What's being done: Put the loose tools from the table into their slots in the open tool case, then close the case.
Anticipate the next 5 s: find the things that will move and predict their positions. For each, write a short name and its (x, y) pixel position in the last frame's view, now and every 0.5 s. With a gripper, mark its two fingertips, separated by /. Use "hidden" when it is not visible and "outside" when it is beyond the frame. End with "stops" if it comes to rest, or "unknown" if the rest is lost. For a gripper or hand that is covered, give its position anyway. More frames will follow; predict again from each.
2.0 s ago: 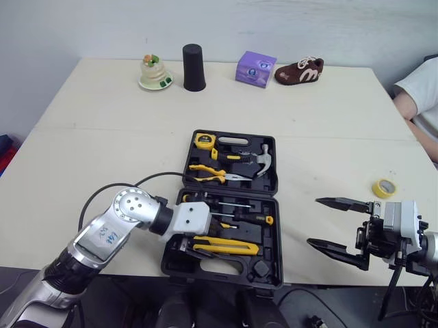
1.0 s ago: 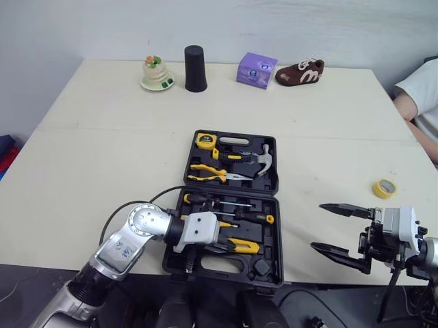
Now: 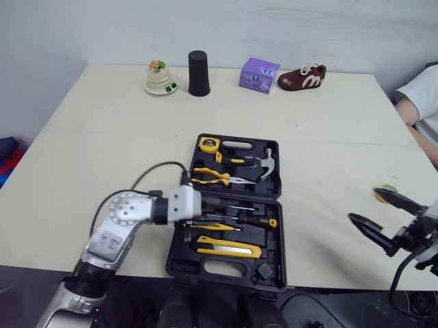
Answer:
black plastic tool case: (231, 211) (229, 211) (227, 211) (226, 212) (224, 212) (221, 211) (218, 210) (214, 210) stops
yellow tape roll: (385, 193) (384, 192) (382, 190) (382, 189) (381, 185) (377, 184) (374, 183) (361, 181) (358, 182) stops
yellow utility knife: (226, 247) (224, 248) (223, 249) (222, 251) (220, 251) (218, 250) (215, 249) stops
left gripper: (235, 203)/(224, 220) (125, 202)/(140, 210) (14, 202)/(55, 201) (85, 177)/(115, 191) (179, 165)/(192, 202) (188, 171)/(197, 210) (197, 177)/(203, 218) (201, 180)/(207, 228) (202, 180)/(207, 229) stops
right gripper: (374, 189)/(348, 215) outside outside (413, 215)/(407, 225) (392, 179)/(374, 198) (383, 179)/(365, 198) (373, 180)/(356, 197) (356, 176)/(352, 184) (351, 175)/(349, 182) (356, 178)/(352, 189) (356, 180)/(352, 188)

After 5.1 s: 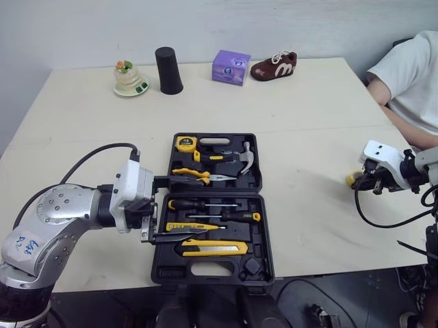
yellow tape roll: (356, 180) (282, 194) (249, 258) (253, 262) (254, 264) (256, 265) (258, 267) (260, 269) (261, 270) (259, 268) (260, 259)
left gripper: (204, 182)/(209, 231) (201, 189)/(204, 238) (193, 215)/(197, 262) (191, 217)/(196, 262) (191, 216)/(196, 261) (190, 215)/(196, 260) (180, 208)/(189, 249) (155, 191)/(171, 224) (139, 180)/(156, 201) (160, 191)/(162, 194) (173, 189)/(174, 194)
right gripper: (355, 180)/(351, 187) (285, 194)/(284, 206) (254, 258)/(257, 273) (257, 261)/(261, 275) (255, 263)/(259, 274) (254, 265)/(257, 273) (253, 258)/(256, 264) (253, 236)/(256, 242) (260, 213)/(263, 219) (275, 196)/(275, 200) (265, 191)/(265, 195)

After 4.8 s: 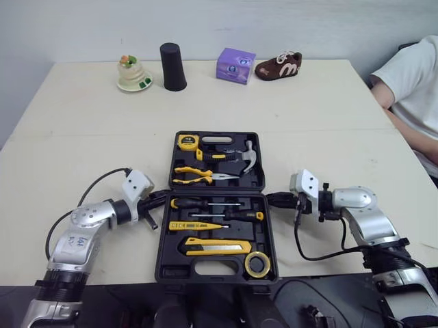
black plastic tool case: (217, 208) (224, 200) (222, 201) (219, 200) (216, 199) (214, 198) (211, 197) (214, 194) (214, 156) (219, 165) (229, 192)
yellow tape roll: (257, 264) (264, 250) (262, 250) (261, 251) (258, 249) (256, 248) (253, 247) (253, 245) (254, 215) (256, 207) (261, 210)
yellow utility knife: (215, 247) (222, 236) (220, 236) (218, 237) (215, 236) (213, 235) (211, 234) (211, 231) (214, 205) (217, 200) (221, 204)
left gripper: (171, 191)/(172, 196) (176, 185)/(177, 190) (127, 160)/(150, 174) (168, 159)/(169, 164) (179, 162)/(174, 165) (178, 164)/(173, 168) (177, 164)/(172, 168) (179, 163)/(175, 166) (167, 135)/(169, 139) (150, 143)/(161, 152) (125, 166)/(143, 179)
right gripper: (266, 196)/(266, 201) (264, 182)/(265, 187) (296, 158)/(284, 173) (267, 155)/(266, 162) (254, 158)/(256, 162) (252, 160)/(254, 164) (251, 157)/(253, 162) (249, 148)/(251, 154) (255, 127)/(254, 132) (270, 140)/(261, 150) (303, 173)/(288, 191)

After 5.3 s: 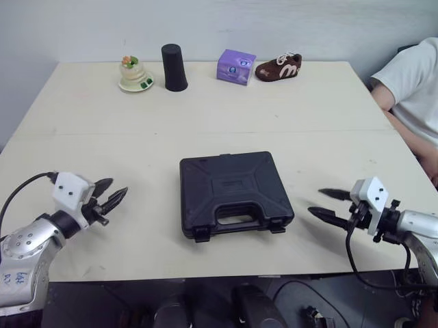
black plastic tool case: (235, 195) (239, 195) (240, 193) (238, 187) (246, 187) (244, 187) (242, 188) (240, 189) stops
left gripper: (112, 179)/(127, 187) (158, 157)/(164, 161) (188, 159)/(189, 164) (179, 180)/(180, 185) (201, 184)/(203, 189) (233, 177)/(234, 181) (265, 169)/(266, 173) (284, 164)/(284, 169) (282, 164)/(283, 169) (277, 167)/(278, 172) (258, 177)/(258, 182)
right gripper: (318, 191)/(308, 209) (289, 225)/(286, 233) (274, 228)/(274, 232) (279, 199)/(279, 203) (291, 200)/(290, 204) (291, 195)/(289, 199) (290, 191)/(289, 194) (290, 187)/(288, 191) (291, 186)/(289, 189) (291, 189)/(290, 193) (294, 212)/(293, 216)

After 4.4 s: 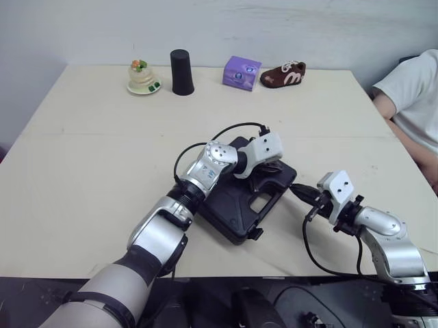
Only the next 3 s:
left gripper: (281, 165)/(282, 169) (262, 175)/(262, 180) (246, 187)/(246, 192) (246, 203)/(246, 207) (241, 212)/(241, 216) (215, 196)/(215, 200) (189, 180)/(190, 184)
right gripper: (291, 184)/(289, 188) (293, 208)/(292, 211) (291, 227)/(290, 231) (271, 233)/(270, 237) (260, 235)/(259, 239) (285, 221)/(285, 226) (311, 208)/(311, 212)

